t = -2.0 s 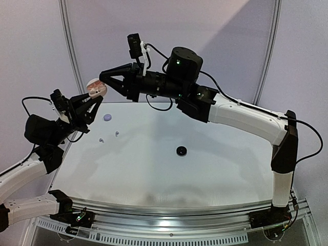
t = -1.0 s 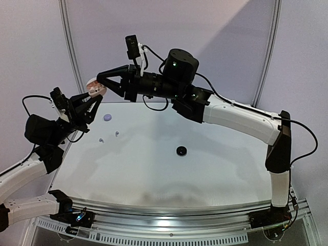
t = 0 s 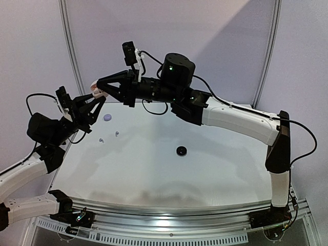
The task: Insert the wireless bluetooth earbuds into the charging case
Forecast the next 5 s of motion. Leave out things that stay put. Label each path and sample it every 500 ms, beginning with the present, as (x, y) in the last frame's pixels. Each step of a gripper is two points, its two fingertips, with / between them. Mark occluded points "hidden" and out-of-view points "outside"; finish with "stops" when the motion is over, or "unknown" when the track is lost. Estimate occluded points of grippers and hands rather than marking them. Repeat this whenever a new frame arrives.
pink charging case: (100, 89) (101, 90) (101, 90) (101, 90) (101, 90) (101, 89) (101, 90) (105, 94) (107, 96) (109, 100) (119, 119)
white earbud: (99, 89) (100, 90) (102, 90) (102, 90) (102, 90) (103, 90) (104, 90) (108, 93) (109, 96) (111, 100) (122, 120)
robot's left gripper: (101, 92)/(104, 97) (102, 93)/(105, 98) (102, 93)/(105, 98) (102, 93)/(104, 98) (102, 93)/(105, 98) (102, 93)/(104, 97) (103, 94)/(105, 98) (106, 99)/(108, 103) (108, 101)/(109, 105) (109, 103)/(111, 107) (116, 118)/(118, 124)
robot's right gripper: (98, 85)/(99, 84) (100, 86)/(101, 84) (102, 85)/(103, 83) (102, 86)/(103, 84) (102, 86)/(103, 84) (102, 86)/(105, 83) (108, 86)/(113, 81) (112, 83)/(122, 75) (111, 92)/(119, 85) (112, 92)/(118, 85) (111, 91)/(116, 86)

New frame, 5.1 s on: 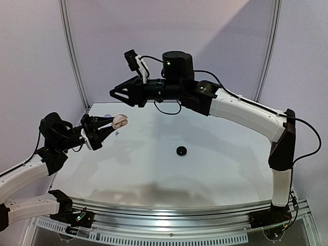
pink charging case: (120, 121) (120, 124) (119, 120) (117, 116) (116, 113) (116, 113) (125, 110) (144, 129) (154, 148) (157, 154) (157, 154)
robot's left gripper: (117, 119)/(119, 124) (117, 119)/(119, 124) (118, 120)/(119, 125) (116, 116)/(117, 120) (116, 116)/(116, 120) (116, 115)/(117, 118) (115, 106)/(118, 125) (106, 102)/(118, 116) (104, 102)/(118, 115) (104, 102)/(119, 115) (110, 90)/(123, 97)
robot's right gripper: (110, 94)/(115, 90) (113, 120)/(116, 115) (123, 105)/(129, 94) (117, 116)/(119, 110) (116, 115)/(117, 111) (116, 118)/(118, 114) (119, 114)/(121, 111) (146, 127)/(149, 128) (154, 155)/(157, 156) (158, 150)/(167, 152) (157, 110)/(174, 107)

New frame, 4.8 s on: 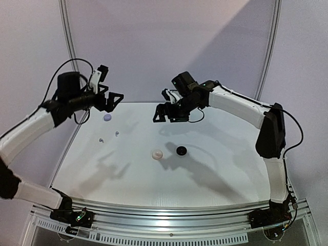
purple charging case: (108, 117) (108, 117) (108, 117) (108, 117) (108, 113) (113, 103) (120, 99) (120, 107) (119, 107) (121, 104) (133, 79)
robot's left gripper: (108, 89)/(122, 97) (98, 109)/(110, 112) (103, 111)/(115, 113) (105, 117)/(114, 118) (107, 118)/(113, 119) (113, 93)/(117, 97) (120, 101)/(122, 112) (121, 99)/(126, 112) (119, 98)/(124, 112) (117, 97)/(127, 124) (111, 98)/(112, 113)
robot's right gripper: (154, 121)/(171, 121) (159, 111)/(175, 105) (159, 115)/(176, 112) (158, 113)/(175, 111) (158, 113)/(175, 110) (163, 102)/(178, 104) (145, 91)/(157, 92) (121, 108)/(132, 104) (118, 107)/(122, 105) (120, 109)/(123, 108) (133, 77)/(135, 75)

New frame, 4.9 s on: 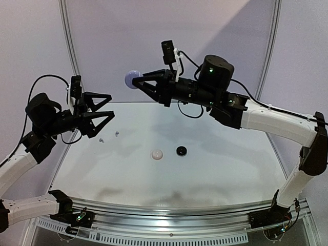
purple charging case: (134, 79) (126, 79) (121, 81) (118, 82) (118, 85) (121, 103) (123, 124) (123, 125) (122, 108) (120, 99) (118, 96)
robot's left gripper: (110, 96)/(113, 113) (110, 92)/(108, 104) (113, 86)/(113, 92) (116, 85)/(115, 90) (116, 85)/(115, 88) (121, 110)/(121, 116) (120, 122)/(121, 128) (120, 123)/(120, 129) (115, 112)/(118, 135) (115, 103)/(115, 114) (118, 100)/(118, 105)
robot's right gripper: (133, 82)/(135, 80) (125, 82)/(127, 79) (119, 81)/(121, 78) (118, 84)/(119, 81) (116, 87)/(118, 82) (126, 104)/(131, 91) (125, 129)/(128, 115) (124, 131)/(125, 124) (125, 122)/(125, 119) (120, 100)/(121, 96) (118, 101)/(119, 98)

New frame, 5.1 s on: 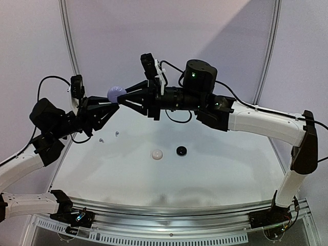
purple charging case: (117, 95) (116, 96) (120, 103) (122, 110) (122, 113) (122, 114) (119, 109) (114, 96) (113, 93) (114, 94) (118, 94)
robot's left gripper: (118, 100)/(117, 105) (117, 100)/(117, 103) (119, 105)/(119, 110) (120, 112)/(121, 118) (120, 116)/(121, 122) (122, 123)/(122, 129) (116, 108)/(116, 112) (114, 102)/(114, 105) (113, 99)/(113, 102) (114, 99)/(114, 102) (112, 94)/(114, 108)
robot's right gripper: (118, 101)/(118, 97) (118, 101)/(118, 97) (118, 111)/(121, 100) (118, 117)/(120, 106) (119, 120)/(121, 109) (119, 114)/(123, 99) (129, 96)/(133, 85) (120, 104)/(122, 99) (118, 102)/(118, 98) (117, 103)/(117, 99) (119, 104)/(120, 101)

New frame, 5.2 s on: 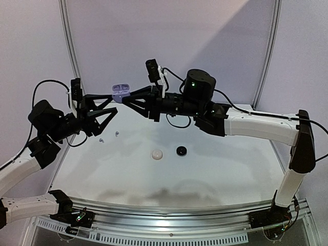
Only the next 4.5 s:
purple charging case: (121, 94) (135, 88) (141, 90) (143, 94) (143, 94) (143, 95) (143, 95) (143, 95) (141, 94) (134, 90)
purple earbud: (101, 140) (101, 140) (101, 140) (101, 140) (101, 140) (101, 140) (100, 141) (100, 141) (98, 122) (88, 64)
robot's left gripper: (111, 96)/(116, 109) (100, 96)/(111, 100) (82, 129)/(93, 126) (91, 139)/(101, 136) (95, 140)/(102, 137) (97, 140)/(103, 138) (98, 141)/(102, 139) (99, 140)/(102, 139) (99, 130)/(101, 129) (85, 58)/(87, 58)
robot's right gripper: (123, 101)/(125, 98) (138, 91)/(141, 89) (142, 98)/(145, 95) (144, 100)/(147, 97) (144, 102)/(147, 100) (144, 101)/(147, 99) (144, 101)/(147, 99) (144, 101)/(147, 99) (143, 102)/(146, 99) (137, 97)/(139, 94)

